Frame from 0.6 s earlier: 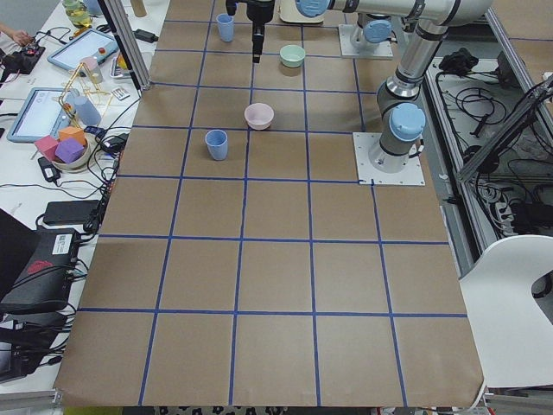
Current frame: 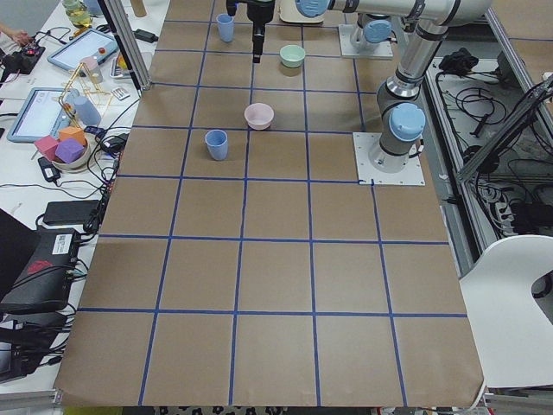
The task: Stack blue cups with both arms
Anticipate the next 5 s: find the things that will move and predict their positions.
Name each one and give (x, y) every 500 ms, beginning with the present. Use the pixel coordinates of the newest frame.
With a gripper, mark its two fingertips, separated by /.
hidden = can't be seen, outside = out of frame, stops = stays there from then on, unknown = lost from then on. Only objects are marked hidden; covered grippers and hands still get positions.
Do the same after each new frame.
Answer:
blue cup: (217, 144) (217, 144) (217, 144) (217, 144) (217, 144) (217, 144) (216, 144) (213, 144) (215, 116) (220, 84) (233, 74)
robot's left gripper: (256, 64)/(257, 47) (254, 67)/(255, 50) (254, 67)/(255, 49) (251, 68)/(252, 49) (228, 104)/(229, 87) (215, 135)/(217, 119) (215, 142)/(216, 128) (215, 136)/(215, 135) (210, 103)/(210, 102) (224, 69)/(224, 69) (236, 62)/(236, 59)
robot's right gripper: outside outside outside outside outside (226, 6)/outside (225, 15)/(228, 6) (226, 22)/(229, 12) (228, 27)/(231, 20) (229, 22)/(229, 22) (227, 16)/(227, 15)

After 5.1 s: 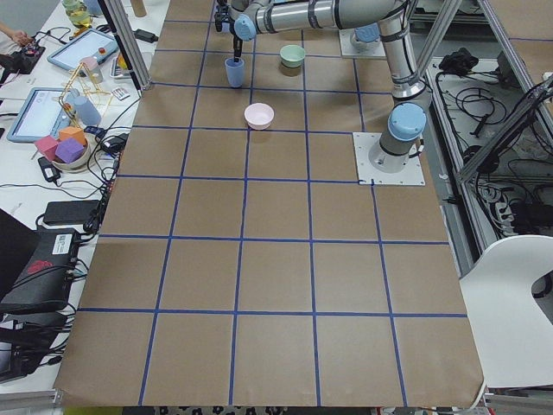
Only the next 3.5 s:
blue cup: (226, 27) (226, 26) (226, 25) (228, 32) (232, 48) (233, 57) (233, 65) (233, 65)
robot's left gripper: (236, 63)/(236, 58) (233, 60)/(232, 46) (248, 52)/(246, 38) (271, 54)/(268, 39) (262, 64)/(262, 48) stops
robot's right gripper: (227, 14)/(227, 14) (224, 4)/(225, 4) (226, 10)/(227, 10) (234, 30)/(234, 30) (237, 44)/(237, 43) (238, 49)/(238, 49) (233, 52)/(237, 46) (226, 34)/(233, 24)

